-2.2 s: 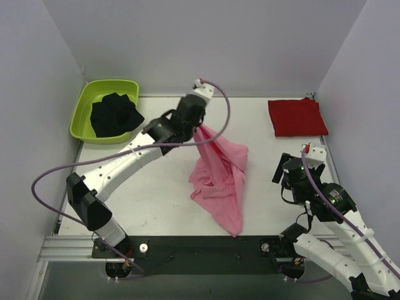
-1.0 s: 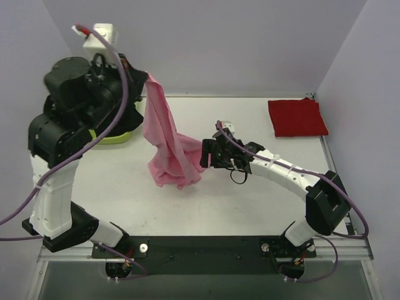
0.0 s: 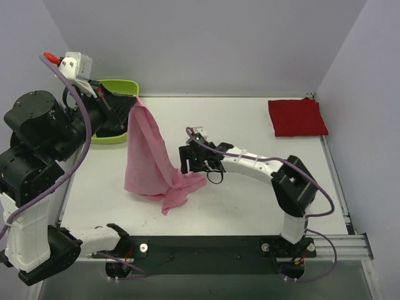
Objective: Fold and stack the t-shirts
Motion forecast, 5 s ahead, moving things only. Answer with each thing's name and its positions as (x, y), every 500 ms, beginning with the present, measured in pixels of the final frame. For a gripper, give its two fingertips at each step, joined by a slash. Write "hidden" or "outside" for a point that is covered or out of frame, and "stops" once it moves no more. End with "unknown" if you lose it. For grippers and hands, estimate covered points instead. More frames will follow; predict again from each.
pink t-shirt: (153, 163) (154, 164) (194, 161) (217, 170) (223, 175) (227, 177) stops
left gripper: (135, 101)/(137, 97) (130, 105)/(132, 102) (155, 127)/(157, 124) (165, 143)/(167, 140) (162, 146)/(164, 143) (157, 147)/(159, 144) (153, 146)/(155, 143) (152, 146)/(153, 143) (152, 147)/(153, 144) (152, 147)/(154, 144) (154, 150)/(155, 147)
right gripper: (184, 173)/(196, 172) (189, 176)/(195, 178) (227, 162)/(231, 164) (239, 186)/(251, 191) (243, 181)/(260, 187) (247, 163)/(268, 169) (247, 156)/(268, 163) (248, 157)/(262, 161) (236, 149)/(252, 153) (219, 138)/(240, 143) (229, 147)/(253, 155)

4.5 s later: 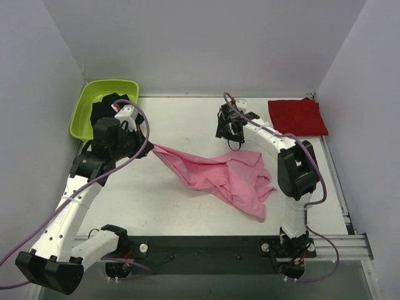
left gripper: (152, 148)/(154, 144) (154, 150)/(155, 147) (155, 153)/(156, 150) (155, 153)/(156, 150) (155, 153)/(156, 150) (155, 153)/(156, 150) (155, 153)/(156, 150) (155, 153)/(156, 150) (155, 155)/(156, 151) stops
right gripper: (217, 137)/(239, 142) (230, 147)/(254, 156) (243, 158)/(267, 168) (245, 160)/(264, 167) (246, 158)/(263, 166) (247, 158)/(263, 165) (244, 147)/(252, 150) (208, 129)/(216, 131) (203, 136)/(220, 137) (223, 127)/(244, 132) (225, 129)/(246, 134)

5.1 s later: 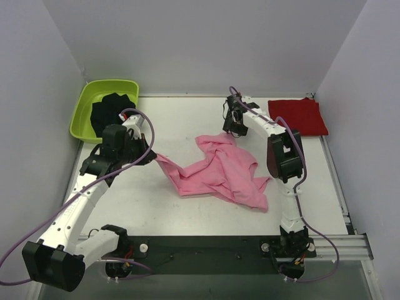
pink t-shirt: (222, 173) (222, 172) (222, 171) (223, 164) (217, 144) (214, 176) (220, 210) (214, 187) (212, 146) (212, 163) (208, 227)
left gripper: (156, 157)/(157, 154) (155, 158)/(157, 155) (155, 159)/(156, 155) (150, 144)/(152, 141) (109, 120)/(108, 116) (75, 131)/(70, 126) (112, 140)/(110, 135) (145, 119)/(146, 115) (125, 113)/(125, 109) (95, 133)/(90, 127) (79, 142)/(74, 135)
right gripper: (224, 130)/(244, 135) (226, 127)/(240, 131) (228, 124)/(236, 126) (240, 114)/(243, 117) (324, 114)/(330, 113) (380, 135)/(388, 132) (324, 127)/(330, 123) (268, 108)/(270, 109) (291, 114)/(295, 114) (344, 140)/(352, 135) (362, 145)/(371, 139)

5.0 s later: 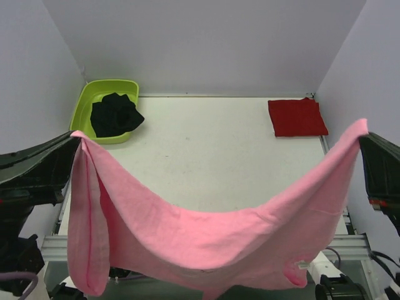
pink t-shirt: (209, 229) (216, 200) (218, 181) (217, 174) (217, 172) (217, 171) (216, 171) (216, 171) (211, 172) (205, 174) (202, 178)
left gripper: (81, 139)/(75, 131) (133, 130)/(133, 125) (155, 128)/(157, 124) (153, 114)/(154, 110) (155, 116)/(159, 109) (162, 138)/(171, 126) (168, 159)/(183, 148) (172, 179)/(192, 177) (166, 193)/(183, 190) (160, 207)/(174, 204) (152, 216)/(171, 213)
right gripper: (359, 137)/(368, 133) (288, 117)/(292, 118) (253, 109)/(256, 112) (249, 101)/(252, 105) (244, 110)/(250, 113) (235, 136)/(246, 139) (229, 157)/(244, 160) (231, 171)/(245, 173) (235, 180)/(250, 182) (240, 187)/(256, 190) (242, 186)/(257, 189)

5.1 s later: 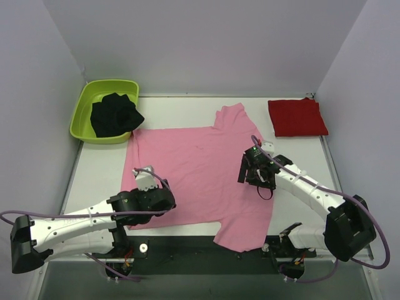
pink t-shirt: (202, 178) (202, 178) (207, 176) (218, 175) stops
left gripper: (152, 209)/(176, 206) (135, 177)/(168, 168) (133, 175)/(166, 167) (135, 175)/(167, 167) (141, 174)/(172, 167) (152, 180)/(181, 176) (172, 204)/(191, 202) (167, 207)/(186, 205) (156, 207)/(175, 205) (153, 207)/(173, 205) (164, 213)/(184, 212)
right gripper: (240, 182)/(255, 185) (224, 176)/(239, 179) (227, 170)/(241, 174) (237, 169)/(251, 173) (224, 175)/(245, 176) (208, 180)/(234, 180) stops

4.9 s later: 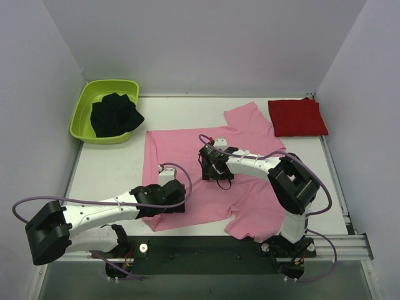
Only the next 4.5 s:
left gripper: (164, 212)/(185, 211) (159, 216)/(180, 214) (156, 219)/(176, 216) (158, 218)/(179, 216) (163, 219)/(183, 217) (168, 220)/(189, 219) (162, 222)/(183, 220) (158, 223)/(179, 221) (157, 220)/(178, 217) (156, 217)/(178, 214)

